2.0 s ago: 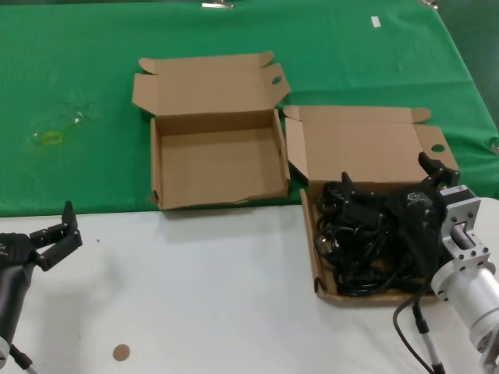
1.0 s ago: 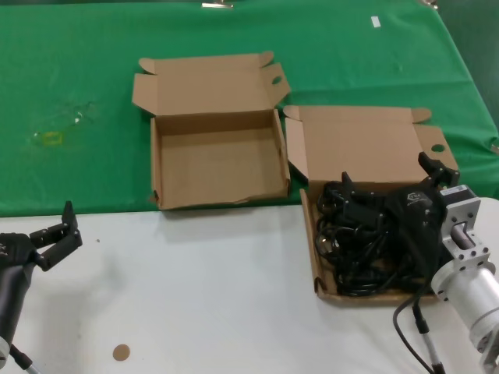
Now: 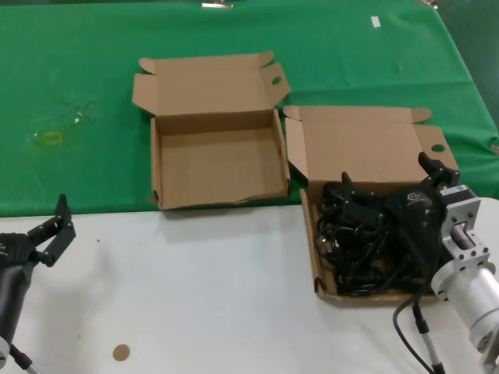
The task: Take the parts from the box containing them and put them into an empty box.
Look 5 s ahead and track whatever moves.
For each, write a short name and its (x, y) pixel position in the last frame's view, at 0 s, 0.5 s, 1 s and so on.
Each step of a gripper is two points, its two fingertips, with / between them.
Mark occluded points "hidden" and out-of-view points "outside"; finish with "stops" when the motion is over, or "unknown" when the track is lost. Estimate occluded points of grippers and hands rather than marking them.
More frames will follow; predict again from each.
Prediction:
bundled black power cord: (368, 234) (368, 234) (368, 234) (368, 234) (368, 234) (368, 234) (368, 234) (369, 232) (369, 229) (357, 210) (304, 177)
robot's left gripper: outside/(76, 183) (16, 178)/(63, 177) (32, 175)/(49, 175) (37, 174)/(44, 174) stops
robot's right gripper: (366, 165)/(445, 150) (367, 162)/(446, 148) (373, 163)/(445, 120) (365, 213)/(404, 137) (408, 255)/(405, 172) (415, 247)/(396, 174) (406, 245)/(389, 185) (394, 230)/(386, 199) (396, 228)/(392, 213) (391, 203)/(388, 188) (330, 162)/(327, 148)

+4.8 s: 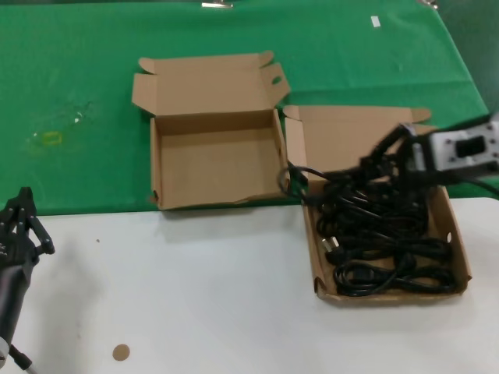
bundled black power cord: (338, 183) (252, 168) (228, 159) (209, 156) (211, 175) stops
robot's left gripper: (38, 174)/(44, 174) (38, 174)/(44, 174) (38, 174)/(44, 174) (38, 174)/(44, 174) (38, 174)/(44, 174) (37, 174)/(44, 174) (31, 175)/(49, 175) (17, 178)/(62, 177) outside/(76, 183) outside/(81, 186) outside/(82, 186)
robot's right gripper: (364, 176)/(361, 161) (279, 154)/(276, 140) (231, 143)/(228, 129) (230, 136)/(228, 122) (231, 138)/(227, 113) (234, 144)/(227, 96) (219, 157)/(223, 86) (215, 157)/(245, 82) (239, 151)/(291, 90) (289, 150)/(358, 110) (356, 161)/(434, 143)

